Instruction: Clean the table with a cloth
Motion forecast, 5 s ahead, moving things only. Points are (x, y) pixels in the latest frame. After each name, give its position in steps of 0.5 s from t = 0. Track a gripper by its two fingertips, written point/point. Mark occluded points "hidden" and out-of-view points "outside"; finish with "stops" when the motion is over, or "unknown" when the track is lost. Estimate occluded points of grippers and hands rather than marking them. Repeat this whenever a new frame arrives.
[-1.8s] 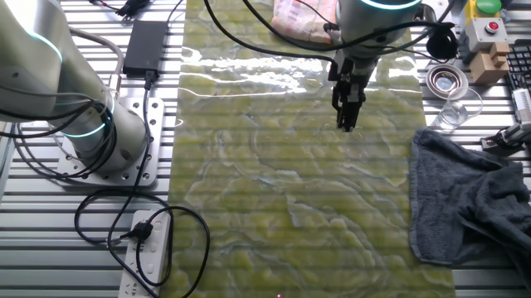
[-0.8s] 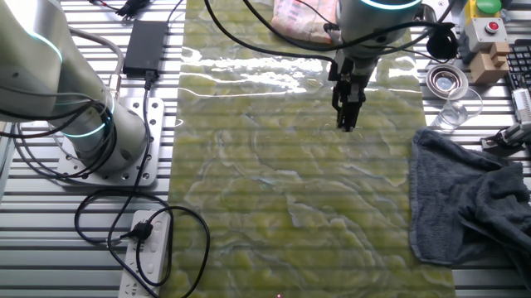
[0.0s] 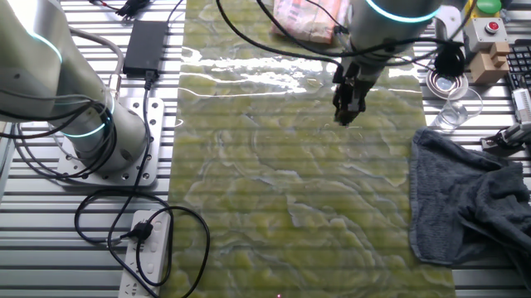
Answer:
gripper: (339, 89)/(339, 122) (337, 102)/(337, 112) (338, 107)/(338, 107) (337, 107)/(337, 107) (337, 107)/(337, 107) (337, 107)/(337, 107) (335, 100)/(335, 100) (326, 64)/(326, 64) (327, 37)/(327, 37) stops

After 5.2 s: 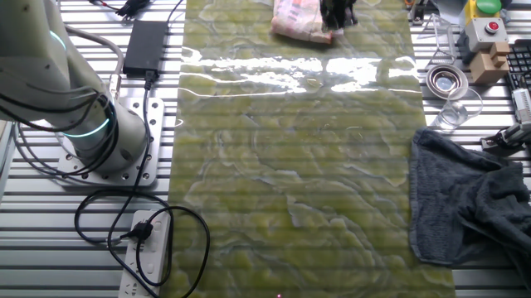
gripper: (325, 31)/(325, 31) (318, 5)/(318, 5) (313, 3)/(316, 8) (310, 6)/(316, 18) (308, 6)/(315, 18) (308, 6)/(316, 18) (306, 5)/(314, 16) outside/(309, 11) outside/(312, 12) outside/(313, 15) (304, 1)/(315, 16)

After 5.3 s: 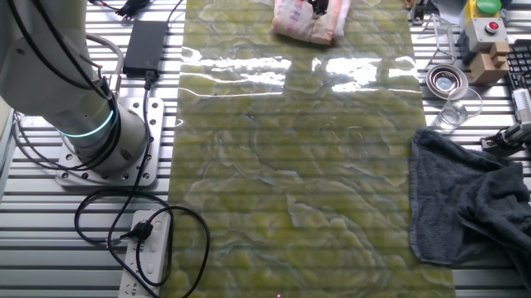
folded pink and white cloth: (311, 17) (311, 17) (310, 16) (310, 18) (308, 22) (304, 29) (303, 36) (304, 37) (304, 38) (304, 39) (299, 47)
gripper: (304, 2)/(315, 17) (304, 3)/(314, 17) (306, 7)/(312, 15) (308, 13)/(309, 14) (305, 20)/(306, 21) (303, 29)/(304, 30) (302, 34)/(303, 35) (303, 35)/(304, 36) (303, 35)/(304, 36) (303, 34)/(304, 36) (304, 40)/(305, 41)

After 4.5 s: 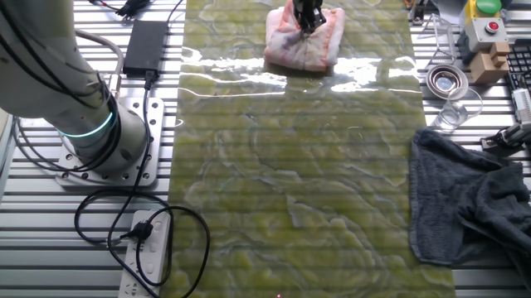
folded pink and white cloth: (304, 39) (299, 47) (293, 56) (288, 64) (284, 71) (281, 78) (281, 81) (281, 80) (283, 76) stops
gripper: (303, 34)/(304, 36) (304, 41)/(305, 42) (295, 52)/(296, 53) (285, 63)/(286, 64) (279, 78)/(280, 79) (277, 90)/(278, 91) (278, 93)/(279, 94) (278, 91)/(279, 92) (281, 82)/(282, 83) (282, 78)/(283, 79) (281, 67)/(287, 76)

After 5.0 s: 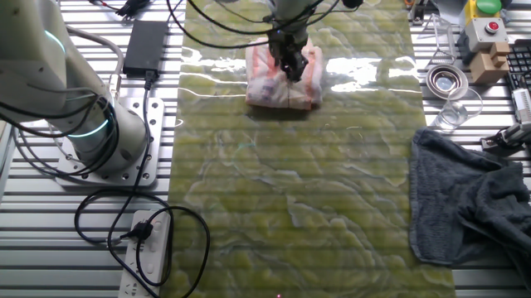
gripper: (281, 68)/(287, 76) (281, 50)/(292, 68) (283, 39)/(293, 62) (283, 40)/(293, 65) (284, 42)/(293, 66) (284, 43)/(293, 66) (284, 45)/(293, 67) (285, 48)/(292, 67) (285, 50)/(292, 66) (286, 57)/(289, 65) (285, 64)/(287, 66)

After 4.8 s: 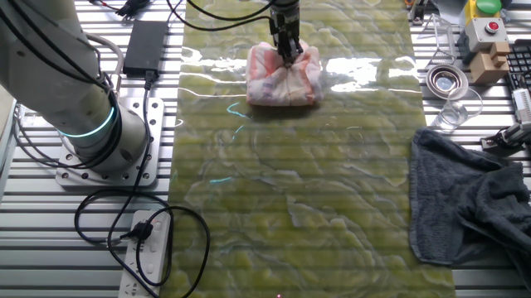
folded pink and white cloth: (283, 74) (282, 85) (281, 95) (281, 105) (282, 110) (283, 114) (282, 115) (282, 115) (281, 115) (281, 120) (285, 128)
gripper: (286, 62)/(287, 65) (284, 66)/(286, 69) (281, 75)/(283, 78) (281, 92)/(283, 95) (279, 95)/(282, 97) (281, 96)/(284, 99) (281, 95)/(283, 98) (280, 95)/(282, 98) (280, 95)/(282, 98) (279, 100)/(281, 103) (282, 109)/(285, 112)

